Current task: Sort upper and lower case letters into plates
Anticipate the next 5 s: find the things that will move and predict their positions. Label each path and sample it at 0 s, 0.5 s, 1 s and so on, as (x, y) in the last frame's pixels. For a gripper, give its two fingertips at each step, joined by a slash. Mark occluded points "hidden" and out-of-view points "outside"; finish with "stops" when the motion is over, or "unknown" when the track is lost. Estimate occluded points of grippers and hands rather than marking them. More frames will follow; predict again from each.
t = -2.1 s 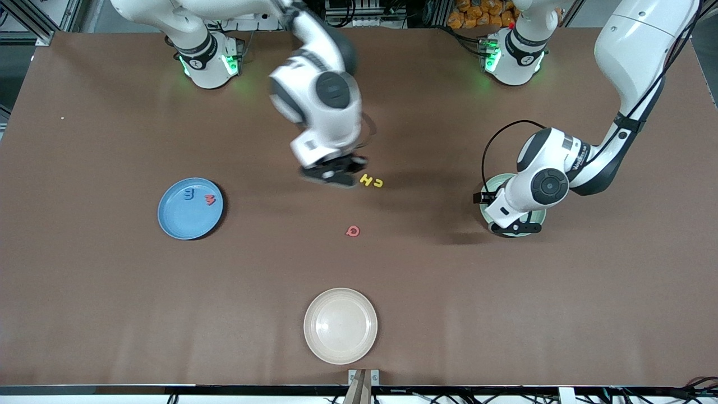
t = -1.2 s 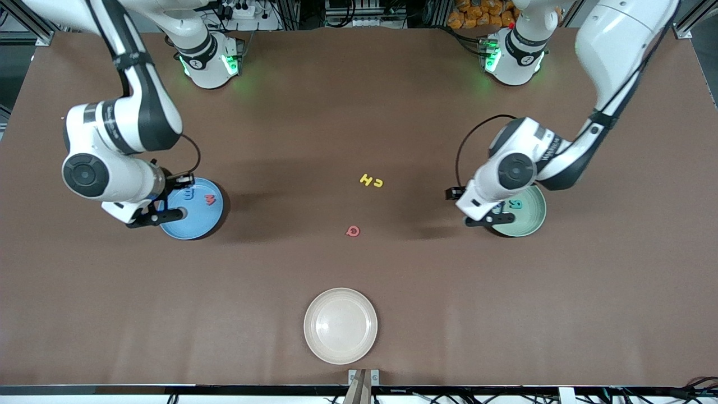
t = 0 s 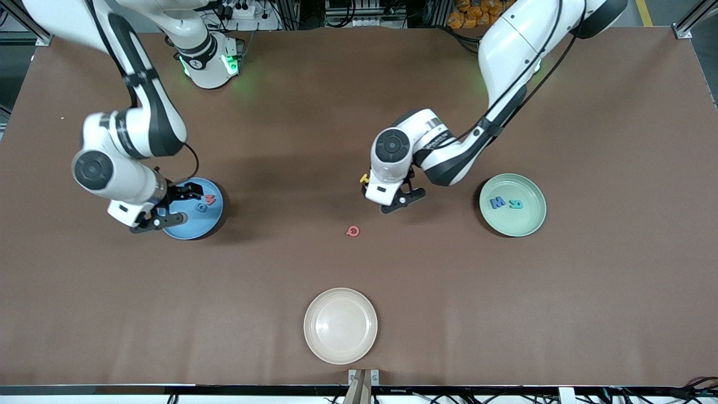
robot's left gripper: (374, 194)/(400, 182) (350, 206)/(379, 198) (345, 224)/(374, 221) (345, 227)/(373, 229) (341, 227)/(369, 231) (343, 230)/(368, 235) (345, 232)/(366, 236) (347, 233)/(363, 236) (347, 233)/(363, 235) (345, 231)/(360, 233) (345, 231)/(357, 232)
robot's right gripper: (166, 204)/(196, 197) (125, 183)/(163, 175) (109, 176)/(151, 168) (115, 172)/(158, 165) (113, 167)/(156, 160) (94, 153)/(141, 146) (85, 148)/(133, 141) (68, 146)/(116, 141) (69, 145)/(117, 140) stops

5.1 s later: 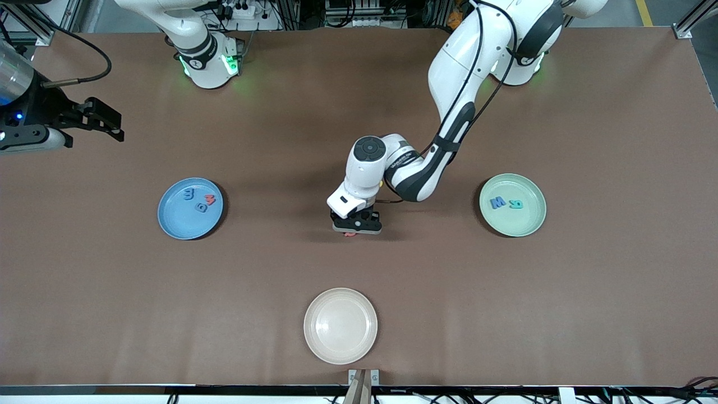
robot's left gripper: (345, 231)/(357, 232) (345, 231)/(357, 232) (352, 229)/(364, 229) (366, 226)/(378, 226) (388, 221)/(400, 222) (423, 216)/(436, 219) (474, 207)/(486, 211) (523, 199)/(535, 201) (513, 193)/(525, 194) (506, 191)/(530, 192) (497, 190)/(525, 193)
robot's right gripper: (75, 143)/(122, 137) (80, 144)/(126, 138) (89, 144)/(136, 137) (118, 149)/(164, 144) (175, 156)/(218, 156) (243, 165)/(283, 163) (312, 176)/(345, 165) (353, 184)/(377, 166) (364, 195)/(381, 178) (372, 191)/(384, 175) (373, 191)/(384, 176)

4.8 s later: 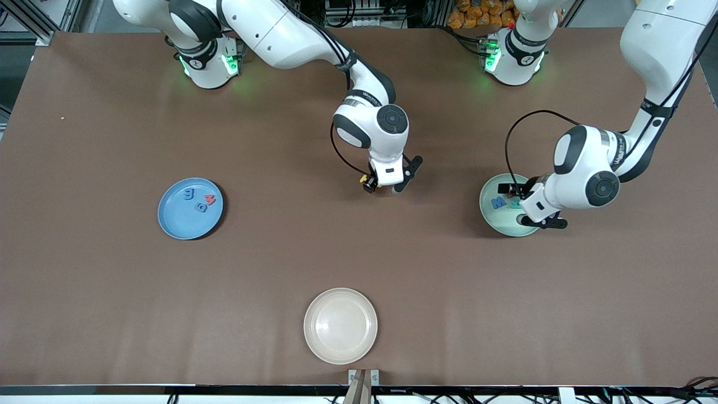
robot's left gripper: (502, 191)/(530, 193) (492, 190)/(521, 193) (478, 190)/(507, 191) (447, 184)/(477, 182) (398, 176)/(426, 169) (366, 183)/(392, 170) (361, 189)/(383, 171) (357, 195)/(375, 175) (359, 196)/(375, 175) (358, 195)/(372, 173) (356, 195)/(369, 173)
robot's right gripper: (372, 189)/(383, 175) (376, 190)/(384, 179) (374, 190)/(379, 184) (345, 191)/(352, 185) (251, 205)/(259, 200) (199, 193)/(207, 190) (179, 192)/(187, 189) (154, 203)/(175, 196) (97, 201)/(136, 188) (54, 168)/(101, 162) (44, 154)/(92, 153)

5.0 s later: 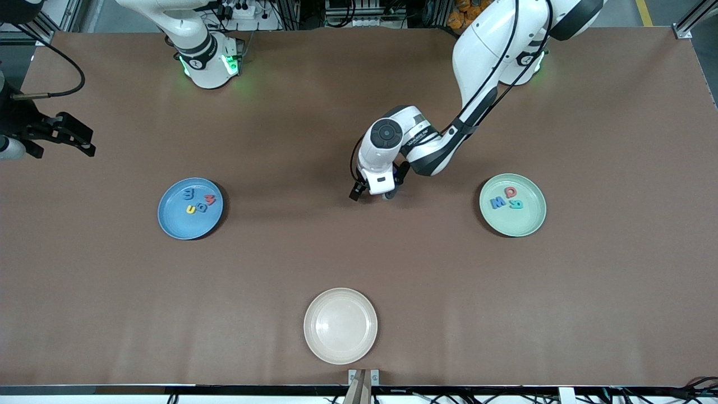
robot's left gripper: (356, 195)/(369, 173) (356, 194)/(370, 172) (358, 191)/(366, 178) (359, 189)/(364, 180) (360, 190)/(365, 181) (363, 190)/(368, 182) (372, 191)/(378, 183) (390, 190)/(396, 182) (423, 189)/(431, 181) (482, 191)/(491, 185) (504, 189)/(514, 184)
robot's right gripper: (44, 154)/(92, 152) (51, 153)/(98, 151) (62, 154)/(109, 150) (66, 153)/(114, 148) (62, 147)/(108, 143) (44, 144)/(89, 140) stops

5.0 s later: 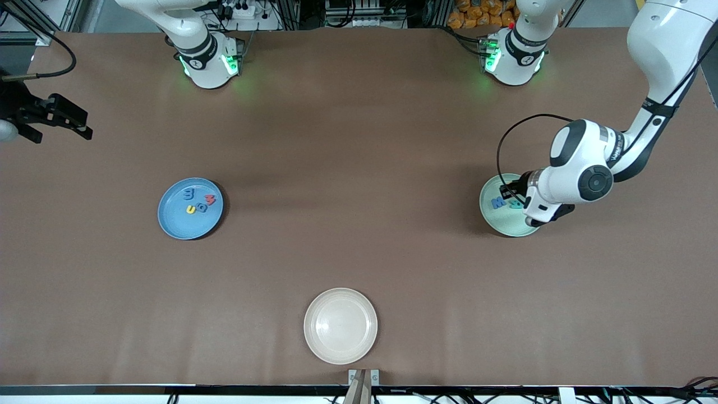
robot's left gripper: (504, 189)/(514, 184) (497, 192)/(520, 181) (535, 197)/(566, 190) (588, 206)/(626, 204) (598, 201)/(639, 201) (597, 191)/(641, 196) (586, 185)/(633, 191) (589, 184)/(637, 185) (597, 182)/(643, 181) (607, 176)/(653, 173) (608, 186)/(653, 185)

